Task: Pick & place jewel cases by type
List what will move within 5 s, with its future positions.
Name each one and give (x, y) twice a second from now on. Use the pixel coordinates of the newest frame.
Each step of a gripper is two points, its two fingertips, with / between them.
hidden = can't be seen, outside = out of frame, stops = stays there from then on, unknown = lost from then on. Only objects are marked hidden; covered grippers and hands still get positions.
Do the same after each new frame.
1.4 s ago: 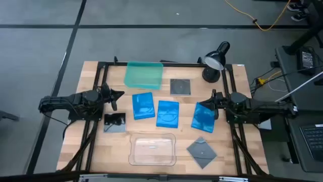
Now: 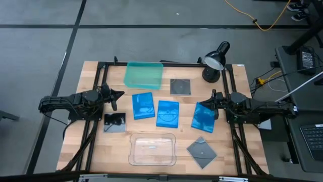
robot's left gripper: (125, 92)/(125, 93) (125, 92)/(125, 93) (122, 85)/(122, 86) (120, 83)/(120, 83) (119, 79)/(119, 80) (121, 81)/(121, 82) (127, 83)/(127, 83) (133, 93)/(133, 93) (130, 98)/(130, 98) (130, 101)/(130, 101) (130, 105)/(130, 105)
robot's right gripper: (199, 104)/(199, 103) (199, 104)/(199, 103) (199, 103)/(199, 103) (199, 104)/(199, 103) (201, 100)/(201, 100) (201, 98)/(201, 97) (182, 88)/(182, 88) (161, 91)/(161, 91) (157, 99)/(157, 99) stops

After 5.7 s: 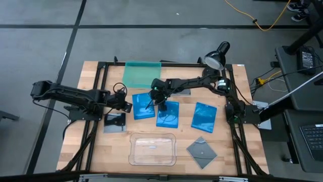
blue Blu-ray case: (143, 106) (143, 106) (144, 106) (144, 106) (144, 106) (145, 105) (145, 104) (146, 102) (145, 104) (145, 99) (141, 85)
robot's left gripper: (129, 107)/(130, 107) (130, 106)/(135, 107) (134, 106)/(139, 107) (134, 106)/(139, 107) (136, 106)/(141, 106) (136, 104)/(141, 104) (137, 102)/(141, 102) (141, 100)/(145, 100) (140, 102)/(142, 102) (144, 100)/(144, 100) (136, 80)/(137, 80)
robot's right gripper: (155, 104)/(155, 104) (155, 104)/(155, 104) (155, 105)/(155, 105) (155, 105)/(155, 105) (155, 105)/(155, 105) (155, 106)/(155, 106) (155, 106)/(155, 106) (153, 105)/(153, 105) (154, 106)/(154, 105) (157, 100)/(157, 100) (160, 85)/(160, 85)

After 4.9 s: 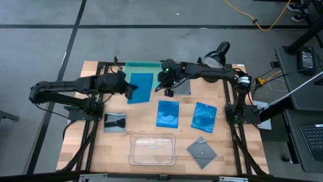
blue Blu-ray case: (140, 88) (141, 75) (144, 71) (145, 67) (145, 66) (136, 52) (133, 59) (132, 65) (136, 67) (144, 67) (148, 67)
robot's left gripper: (137, 85)/(138, 85) (137, 74)/(137, 75) (141, 66)/(141, 66) (142, 68)/(142, 68) (143, 66)/(143, 66) (133, 52)/(133, 52) (133, 57)/(134, 57) (125, 69)/(125, 69) (133, 70)/(134, 69) (145, 67)/(145, 67) (147, 68)/(147, 68)
robot's right gripper: (159, 87)/(159, 87) (176, 76)/(176, 76) (188, 77)/(188, 77) (188, 77)/(188, 77) (188, 78)/(188, 77) (188, 79)/(188, 79) (188, 80)/(188, 80) (188, 82)/(188, 82) stops

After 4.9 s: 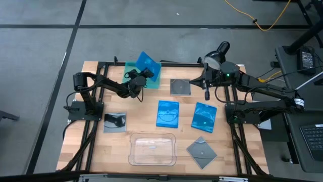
blue Blu-ray case: (148, 66) (148, 68) (150, 71) (150, 72) (147, 76) (145, 78) stops
robot's left gripper: (147, 68)/(147, 68) (147, 70)/(148, 70) (149, 70)/(151, 70) (148, 70)/(152, 70) (135, 70)/(139, 70) (127, 68)/(131, 69) (142, 78)/(145, 81) (145, 92)/(148, 95) (144, 102)/(146, 105) (144, 101)/(146, 103) (149, 110)/(152, 111)
robot's right gripper: (189, 83)/(189, 83) (189, 83)/(189, 82) (189, 83)/(189, 82) (190, 81)/(190, 81) (190, 81)/(190, 81) (190, 82)/(190, 82) (192, 89)/(192, 89) (188, 99)/(188, 99) (185, 115)/(185, 114) (184, 116)/(184, 116) (180, 116)/(180, 116)

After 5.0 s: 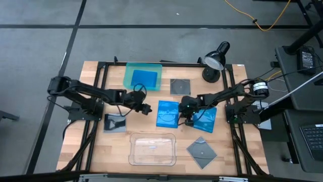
blue Blu-ray case: (168, 114) (167, 114) (168, 114) (169, 112) (173, 108) (170, 107) (169, 102) (169, 94) (165, 86) (157, 82) (150, 80)
robot's left gripper: (149, 110)/(152, 111) (154, 114)/(157, 115) (157, 114)/(160, 114) (161, 109)/(164, 110) (167, 104)/(170, 104) (166, 108)/(168, 108) (165, 106)/(165, 106) (166, 101)/(166, 101) (158, 88)/(158, 88) (149, 85)/(149, 85) (141, 81)/(142, 81)
robot's right gripper: (180, 116)/(180, 116) (179, 116)/(179, 116) (178, 116)/(178, 116) (179, 117)/(179, 116) (179, 116)/(179, 115) (178, 115)/(178, 115) (178, 115)/(178, 115) (180, 108)/(180, 107) (183, 98)/(183, 97) stops

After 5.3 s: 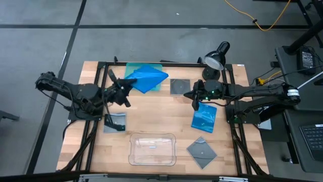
blue Blu-ray case: (145, 78) (147, 86) (149, 89) (151, 92) (151, 91) (142, 83) (133, 74) (138, 71) (141, 71) (145, 70) (147, 72)
robot's left gripper: (137, 80)/(138, 81) (140, 87)/(140, 88) (139, 86)/(140, 87) (144, 93)/(144, 94) (145, 99)/(146, 99) (136, 83)/(137, 83) (134, 80)/(135, 80) (140, 75)/(140, 75) (146, 75)/(146, 74) (148, 74)/(148, 74) (149, 75)/(150, 75)
robot's right gripper: (184, 95)/(184, 94) (184, 91)/(185, 91) (184, 91)/(184, 91) (183, 91)/(183, 91) (183, 91)/(183, 91) (183, 92)/(183, 91) (183, 94)/(183, 94) (183, 85)/(183, 85) (186, 76)/(186, 76) (189, 76)/(189, 75) (189, 76)/(189, 75)

